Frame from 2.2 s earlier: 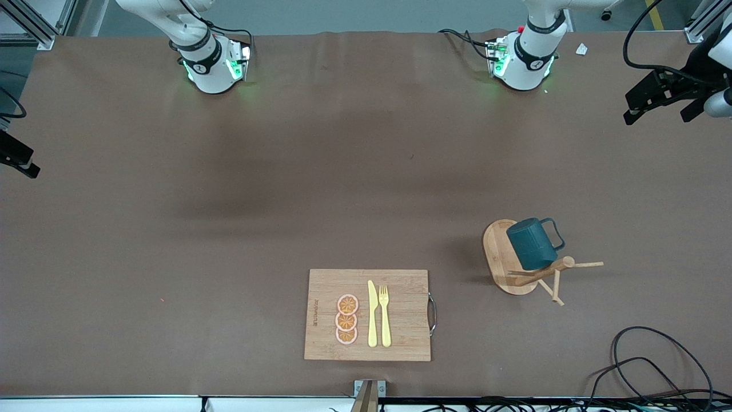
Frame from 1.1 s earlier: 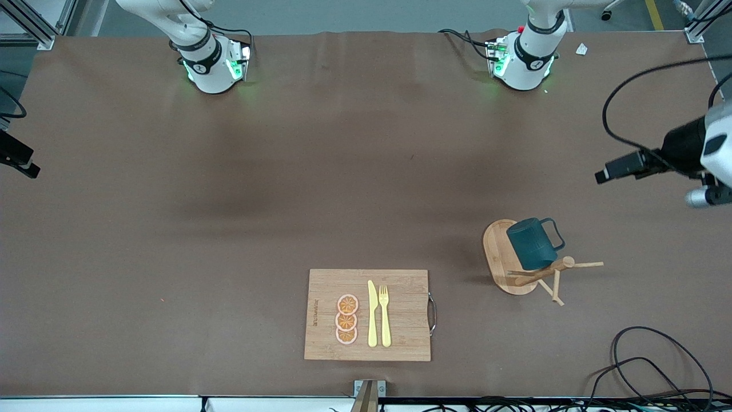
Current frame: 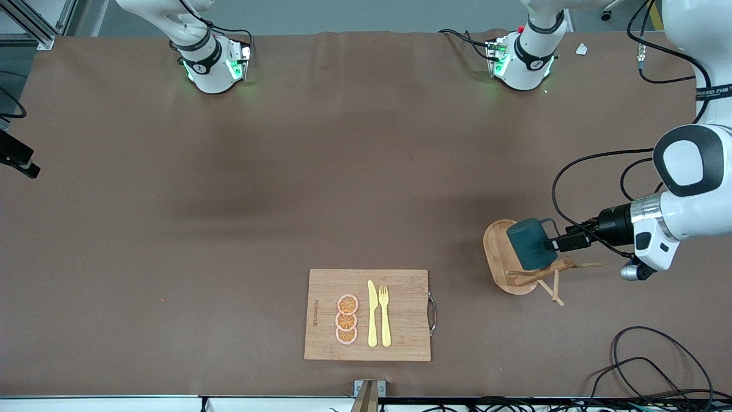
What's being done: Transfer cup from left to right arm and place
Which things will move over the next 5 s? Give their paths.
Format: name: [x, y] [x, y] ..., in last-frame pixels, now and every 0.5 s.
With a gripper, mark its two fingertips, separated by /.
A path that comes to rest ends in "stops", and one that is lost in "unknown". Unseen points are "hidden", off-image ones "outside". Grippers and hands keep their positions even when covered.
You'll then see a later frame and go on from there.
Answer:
dark teal mug: [533, 244] [533, 244] [533, 244] [530, 238] [526, 214] [482, 193] [426, 189] [380, 184] [346, 175] [319, 163] [316, 168]
robot's left gripper: [546, 245]/[567, 232] [530, 251]/[550, 239] [527, 252]/[544, 241] [526, 248]/[542, 235] [525, 225]/[540, 210] [478, 204]/[498, 187] [419, 196]/[446, 183] [363, 185]/[393, 179] [323, 170]/[350, 168] [300, 156]/[325, 158] [305, 162]/[328, 165]

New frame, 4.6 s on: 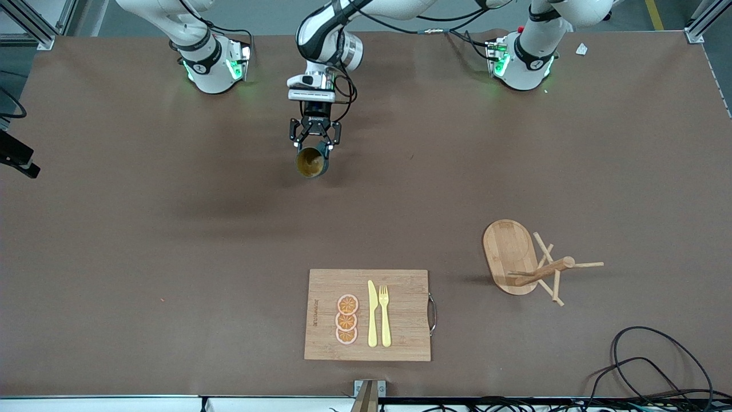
robot's left gripper: [301, 156]/[326, 159] [306, 165]/[329, 168] [304, 168]/[329, 171] [302, 155]/[330, 154] [293, 139]/[325, 136] [310, 134]/[344, 130] [357, 143]/[397, 147] [427, 176]/[472, 182] [520, 183]/[569, 187] [606, 166]/[659, 168] [637, 129]/[690, 128]
robot's right gripper: outside/[35, 174] outside/[35, 174] outside/[35, 174] outside/[35, 174] outside/[39, 174] [10, 178]/[57, 178] [57, 188]/[97, 188] [107, 185]/[144, 186] [189, 176]/[222, 181] [238, 166]/[271, 173] [273, 167]/[304, 175]

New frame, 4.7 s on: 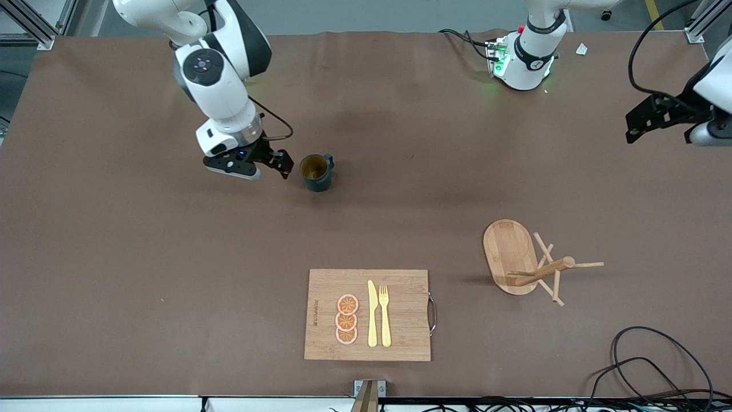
robot's left gripper: [629, 140]/[683, 140] [637, 130]/[690, 130] [633, 141]/[684, 140] [648, 147]/[699, 145] [644, 148]/[695, 146] [641, 154]/[691, 152] [640, 154]/[690, 153] [632, 161]/[680, 161] [623, 160]/[671, 161] [612, 158]/[661, 161] [613, 158]/[662, 161]
robot's right gripper: [253, 169]/[284, 176] [279, 169]/[308, 176] [280, 168]/[310, 172] [284, 169]/[314, 173] [286, 171]/[314, 175] [290, 174]/[317, 177] [289, 173]/[316, 176] [289, 173]/[309, 176] [292, 174]/[306, 176] [297, 175]/[301, 176] [300, 176]/[301, 176]

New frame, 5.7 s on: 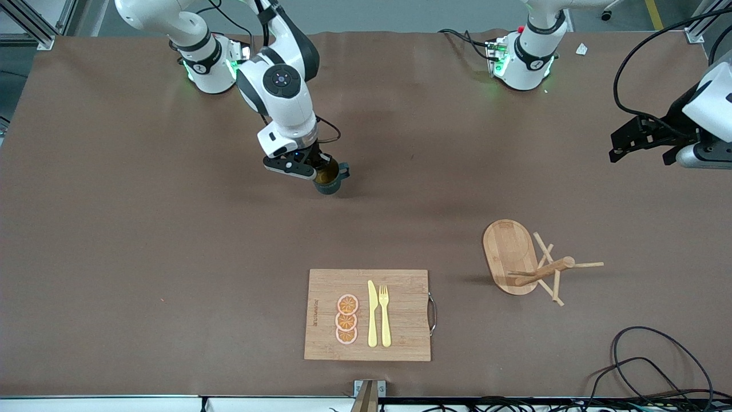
dark teal mug: [328, 175] [286, 178] [241, 191] [192, 198] [160, 200] [150, 201] [150, 201] [157, 204] [166, 204] [172, 205] [172, 206]
robot's right gripper: [310, 172]/[312, 172] [269, 179]/[271, 178] [223, 196]/[225, 196] [169, 202]/[171, 201] [134, 204]/[136, 204] [122, 202]/[124, 202] [128, 204]/[130, 204] [135, 205]/[137, 205] [145, 205]/[146, 205] [152, 207]/[154, 207] [142, 209]/[159, 207]

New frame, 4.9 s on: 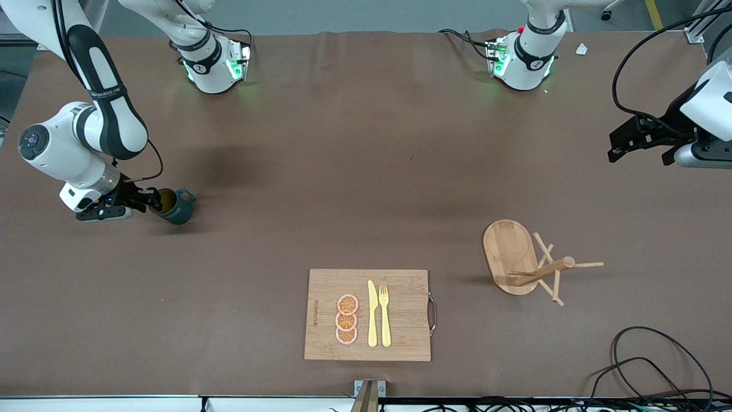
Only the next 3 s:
robot's right gripper: [144, 209]/[158, 208] [135, 206]/[162, 203] [107, 209]/[137, 206] [54, 182]/[94, 182] [43, 150]/[85, 150] [53, 122]/[98, 123] [48, 121]/[94, 122]

